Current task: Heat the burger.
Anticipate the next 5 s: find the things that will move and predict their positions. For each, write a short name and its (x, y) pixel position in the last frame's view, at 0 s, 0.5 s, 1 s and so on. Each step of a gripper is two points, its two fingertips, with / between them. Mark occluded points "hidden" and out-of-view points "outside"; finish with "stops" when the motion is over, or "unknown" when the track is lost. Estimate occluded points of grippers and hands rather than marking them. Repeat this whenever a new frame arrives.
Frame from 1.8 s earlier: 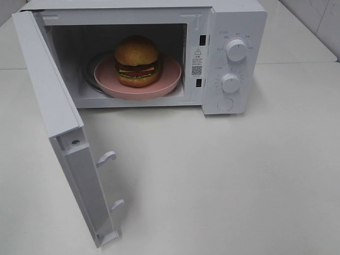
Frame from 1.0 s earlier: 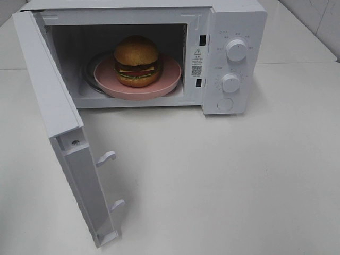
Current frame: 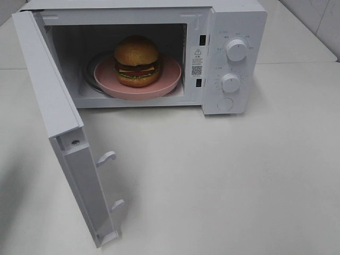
white microwave door: (64, 121) (80, 112) (96, 103) (112, 88) (121, 68) (121, 66) stops
left gripper: outside outside outside (85, 103)/(69, 84) (113, 92)/(97, 72) (145, 91)/(130, 72) (174, 94)/(159, 74) (185, 86)/(170, 69) (174, 91)/(150, 100) (123, 77)/(93, 101) (49, 27)/(22, 68)

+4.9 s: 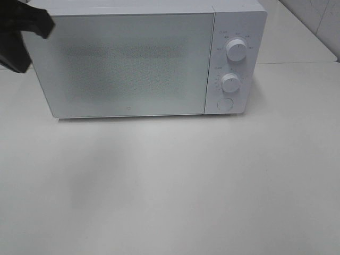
right gripper: outside outside outside outside outside outside outside outside outside (322, 78)/(338, 70) (296, 75)/(313, 66)

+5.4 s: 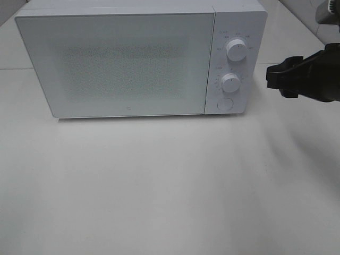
right gripper: (269, 73)/(289, 62) (250, 80)/(271, 72) (236, 88)/(262, 81) (229, 84)/(259, 79) (231, 81)/(264, 76) (233, 87)/(267, 81) (226, 81)/(259, 76) (221, 77)/(254, 73) (223, 80)/(256, 75) (221, 87)/(253, 83) (216, 91)/(247, 87)

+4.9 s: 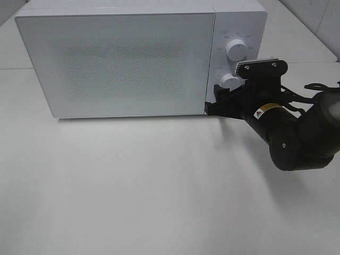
right gripper: (217, 91)/(248, 87) (215, 91)/(246, 87) (215, 90)/(246, 86) (217, 88)/(244, 85) (220, 87)/(241, 84) (221, 85)/(240, 83) (223, 81)/(238, 86) (227, 76)/(234, 92) (230, 75)/(231, 93) (232, 74)/(231, 98) (229, 72)/(230, 103)

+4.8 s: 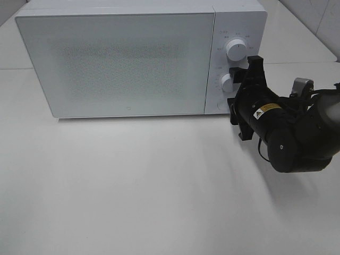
right gripper: (234, 72)/(232, 103) (220, 73)/(226, 104) (197, 79)/(219, 98) (190, 90)/(216, 82) (216, 86)/(230, 72) (270, 75)/(282, 83) (319, 64)/(328, 89) outside outside outside outside

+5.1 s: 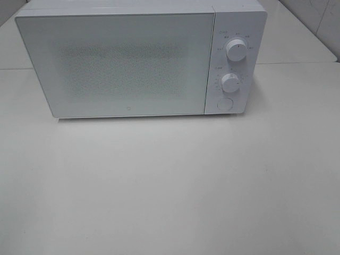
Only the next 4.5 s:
right gripper: outside outside outside outside outside outside (303, 59)/(319, 52) (277, 69)/(295, 60) (226, 98)/(241, 84) (222, 89)/(239, 101)

